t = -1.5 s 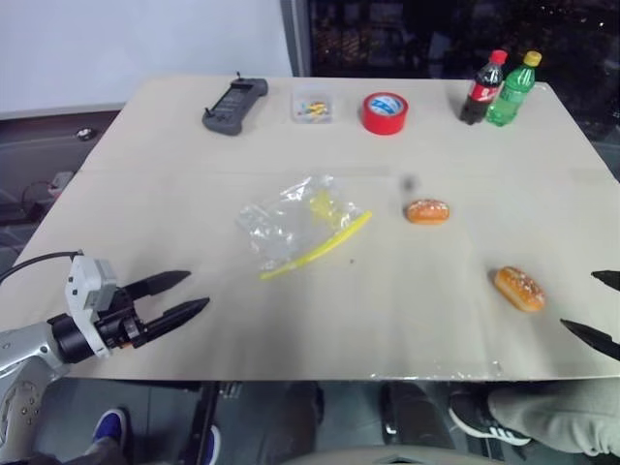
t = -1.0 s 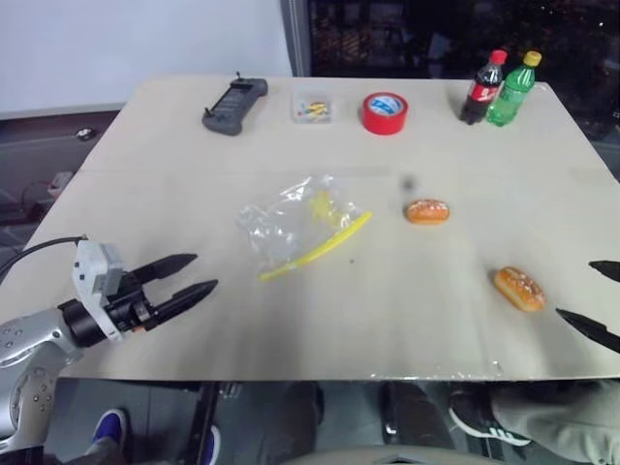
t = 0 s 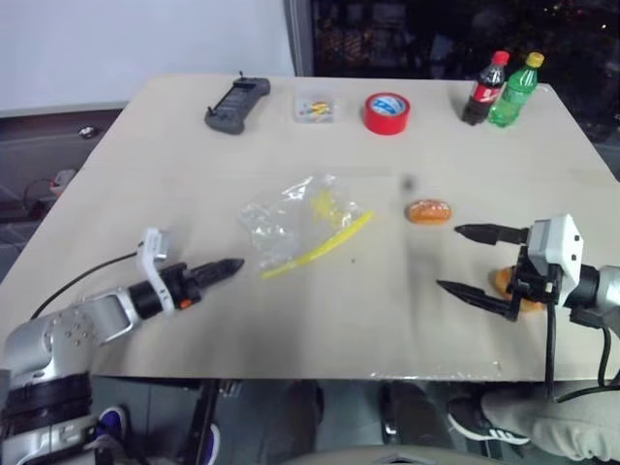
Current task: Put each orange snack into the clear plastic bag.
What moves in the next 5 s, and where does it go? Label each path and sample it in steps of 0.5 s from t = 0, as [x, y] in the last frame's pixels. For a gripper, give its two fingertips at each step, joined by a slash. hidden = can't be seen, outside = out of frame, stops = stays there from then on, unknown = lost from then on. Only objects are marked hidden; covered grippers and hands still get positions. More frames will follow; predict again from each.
clear plastic bag with yellow zipper: [300, 225] [312, 221] [323, 217] [334, 212] [339, 206] [323, 189] [334, 205] [336, 206] [336, 203] [337, 200] [335, 197]
left gripper: [241, 260]/[244, 263] [268, 241]/[271, 244] [295, 222]/[297, 224] [317, 203]/[319, 206] [313, 197]/[315, 200] [295, 200]/[298, 202] [236, 209]/[258, 217] [286, 220]/[308, 241] [324, 212]/[347, 250] [333, 213]/[350, 238] [333, 213]/[344, 232]
right gripper: [453, 229]/[436, 282] [423, 218]/[410, 269] [393, 207]/[383, 256] [367, 195]/[360, 242] [369, 199]/[367, 207] [361, 173]/[360, 181] [376, 159]/[373, 167] [374, 162]/[372, 169] [370, 160]/[367, 167] stops

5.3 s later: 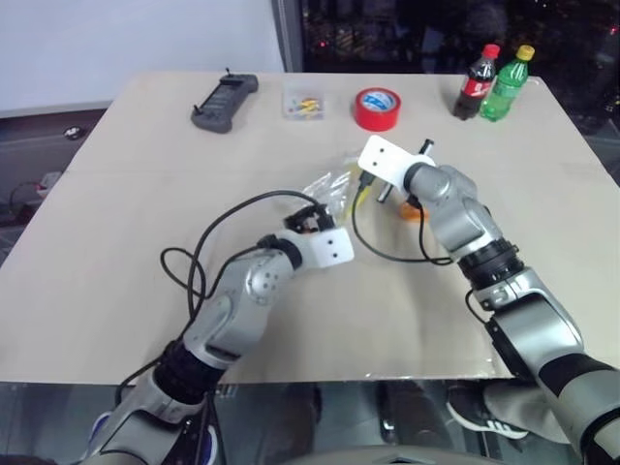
clear plastic bag with yellow zipper: [335, 197] [338, 199] [345, 182] [353, 170] [361, 188] [358, 184] [360, 188] [353, 188] [340, 186] [332, 190] [330, 184]
left gripper: [326, 205]/[343, 232] [339, 227]/[345, 233] [326, 208]/[329, 214] [313, 194]/[315, 199] [297, 183]/[299, 189] [304, 185]/[306, 191] [304, 193]/[306, 199] [306, 201]/[308, 206] [297, 213]/[299, 219] [288, 208]/[291, 213] [288, 202]/[290, 208]
right gripper: [369, 158]/[366, 165] [370, 158]/[367, 165] [379, 165]/[376, 172] [393, 169]/[386, 184] [465, 203]/[449, 219] [352, 182]/[347, 188] [340, 186]/[336, 190] [352, 191]/[350, 197] [359, 194]/[353, 206] [361, 180]/[351, 215] [414, 183]/[398, 224]

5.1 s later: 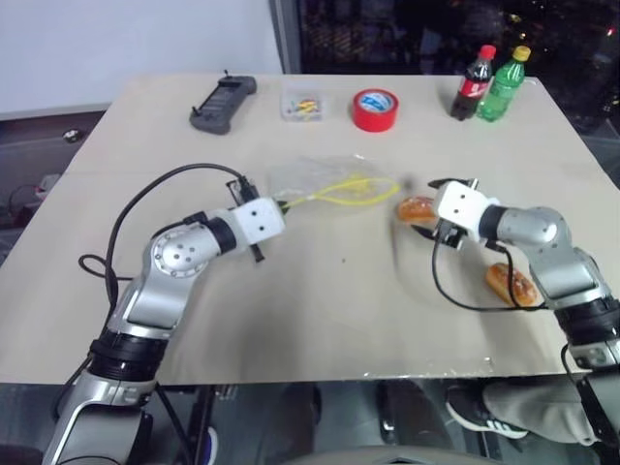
clear plastic bag with yellow zipper: [329, 182] [336, 187] [345, 191] [336, 193] [338, 202] [332, 204] [345, 196] [342, 196] [336, 195] [326, 198] [325, 201]
orange bread roll: [418, 209] [424, 214] [404, 214] [383, 208] [367, 206] [362, 198] [380, 201] [378, 208] [374, 213] [364, 215] [364, 216]
orange bread roll: [518, 289] [518, 289] [518, 289] hidden [518, 289] [518, 289] hidden [518, 289] [518, 289] [515, 288] [425, 254]
left gripper: [288, 201]/[290, 207] [289, 210]/[291, 216] [298, 209]/[300, 215] [305, 224]/[307, 230] [308, 238]/[310, 244] [309, 238]/[310, 244] [311, 221]/[313, 226] [320, 226]/[322, 230] [318, 217]/[320, 222] [315, 219]/[318, 224] [306, 231]/[308, 237]
right gripper: [427, 184]/[410, 226] [429, 203]/[419, 224] [410, 207]/[396, 221] [388, 203]/[375, 214] [374, 202]/[359, 209] [373, 200]/[359, 210] [395, 196]/[371, 205] [386, 194]/[363, 203] [445, 201]/[409, 221] [539, 282]/[504, 305] [445, 255]/[421, 270]

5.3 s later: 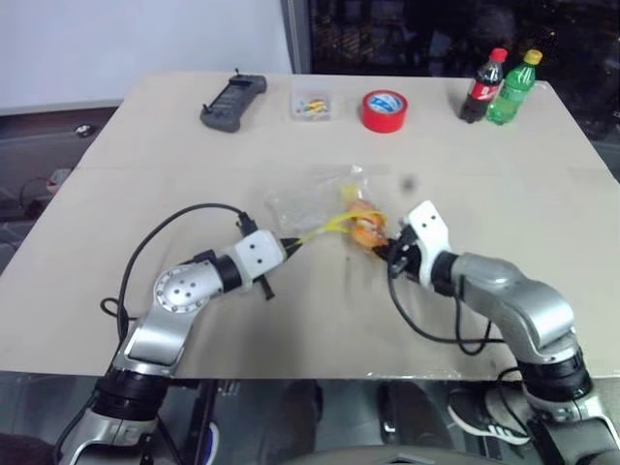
clear plastic bag with yellow zipper: [325, 203] [306, 207] [306, 199] [318, 195] [309, 205] [308, 200] [307, 200] [305, 201] [344, 201] [369, 211] [369, 223]
orange bread roll: [363, 217] [341, 207] [335, 195] [346, 189] [334, 201] [334, 215] [328, 221] [328, 220] [358, 215] [377, 218] [375, 234]
orange bread roll: [370, 234] [351, 218] [347, 207] [359, 204] [344, 205] [329, 198] [324, 198] [324, 199] [357, 215] [380, 231] [379, 237]
left gripper: [300, 238]/[302, 244] [294, 248]/[296, 254] [295, 234]/[298, 239] [306, 223]/[310, 228] [311, 227]/[315, 232] [300, 208]/[304, 212] [298, 203]/[301, 207] [297, 207]/[300, 211] [316, 189]/[320, 193] [326, 190]/[330, 193] [319, 210]/[323, 213]
right gripper: [388, 238]/[372, 249] [361, 216]/[346, 230] [358, 198]/[340, 215] [371, 187]/[349, 207] [368, 191]/[344, 218] [374, 206]/[347, 236] [363, 207]/[334, 234] [349, 204]/[339, 212] [390, 184]/[385, 189] [419, 184]/[417, 191] [424, 207]/[421, 224]

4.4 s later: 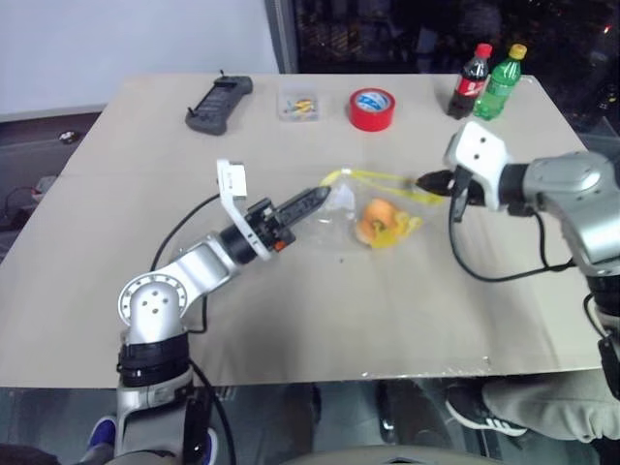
clear plastic bag with yellow zipper: [369, 208] [369, 220] [368, 232] [367, 230] [368, 219] [371, 190] [370, 197] [366, 201] stops
orange bread roll: [378, 215] [375, 231] [373, 247] [373, 246] [377, 235] [391, 198] [395, 200] [390, 200] stops
orange bread roll: [380, 230] [379, 235] [378, 241] [377, 240] [381, 230] [398, 206] [398, 210] [392, 211] [387, 212] stops
left gripper: [327, 186]/[331, 189] [321, 206]/[325, 209] [314, 226]/[318, 230] [313, 224]/[317, 228] [313, 210]/[317, 214] [316, 165]/[319, 169] [316, 201]/[319, 206] [318, 215]/[321, 220] [320, 229]/[323, 233] [319, 230]/[322, 235] [316, 226]/[318, 231]
right gripper: [418, 179]/[416, 184] [423, 202]/[420, 217] [428, 226]/[425, 251] [421, 232]/[414, 255] [420, 217]/[411, 232] [439, 164]/[436, 169] [427, 193]/[425, 199] [385, 201]/[383, 218] [343, 210]/[341, 236] [347, 221]/[347, 229] [387, 224]/[386, 231]

